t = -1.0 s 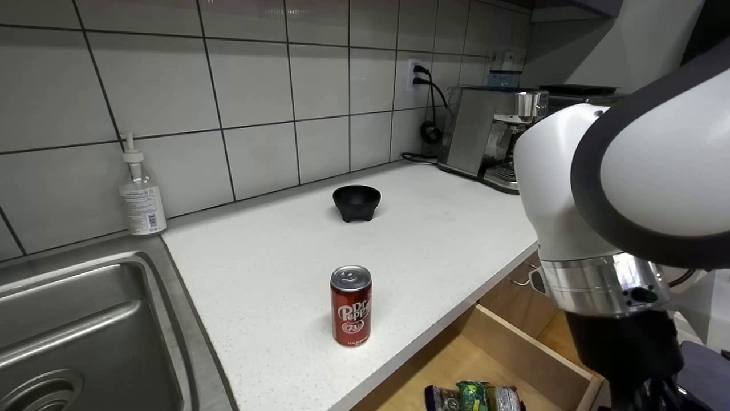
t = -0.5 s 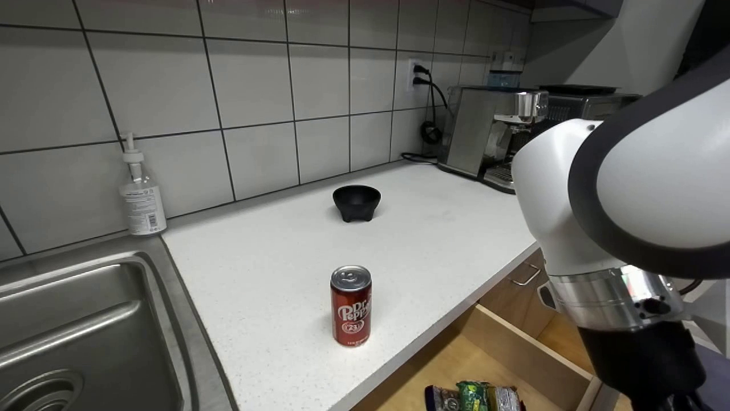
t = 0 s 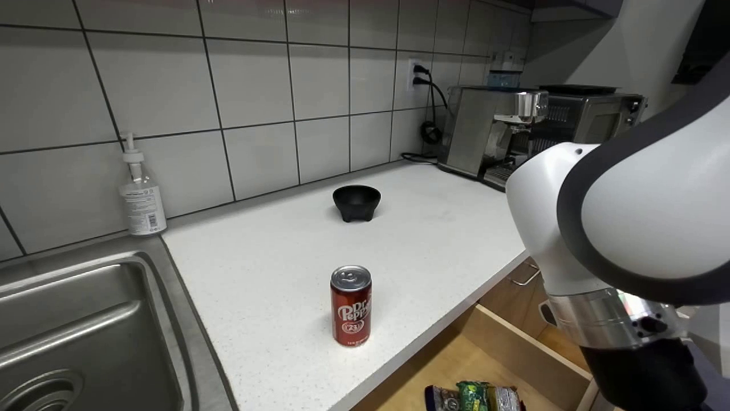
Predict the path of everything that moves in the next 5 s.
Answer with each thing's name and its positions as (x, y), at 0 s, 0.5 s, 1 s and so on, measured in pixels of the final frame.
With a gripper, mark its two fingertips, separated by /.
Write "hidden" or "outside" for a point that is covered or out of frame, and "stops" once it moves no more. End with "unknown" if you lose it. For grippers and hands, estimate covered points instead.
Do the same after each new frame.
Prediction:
wooden drawer with snack packets: (484, 377) (484, 377) (484, 377) (483, 377) (480, 376) (477, 375) (471, 374) (459, 372) (444, 371) (434, 371) (430, 373)
gripper: outside outside outside outside outside outside outside outside outside (526, 407)/outside (512, 396)/outside

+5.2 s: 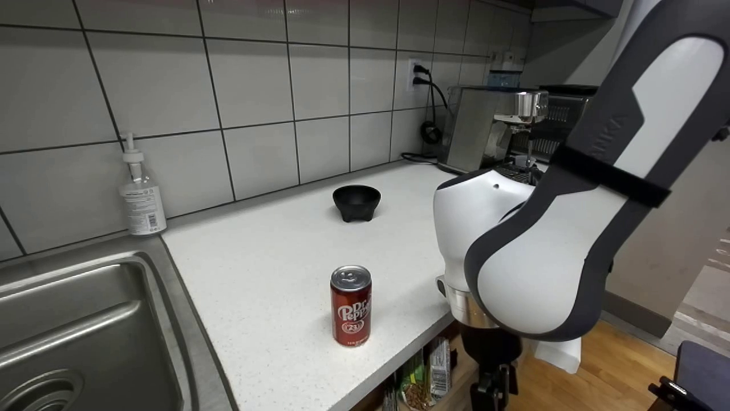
wooden drawer with snack packets: (429, 373) (427, 377) (423, 379) (420, 379) (416, 379) stops
gripper: (508, 394)/outside (493, 381)/outside (478, 368)/outside (463, 354)/(452, 398) (458, 350)/(446, 393) (457, 349)/(442, 391) (452, 345)/(431, 387) (446, 343)/(417, 382) (447, 336)/(419, 376) (459, 301)/(434, 338) (474, 249)/(451, 283)

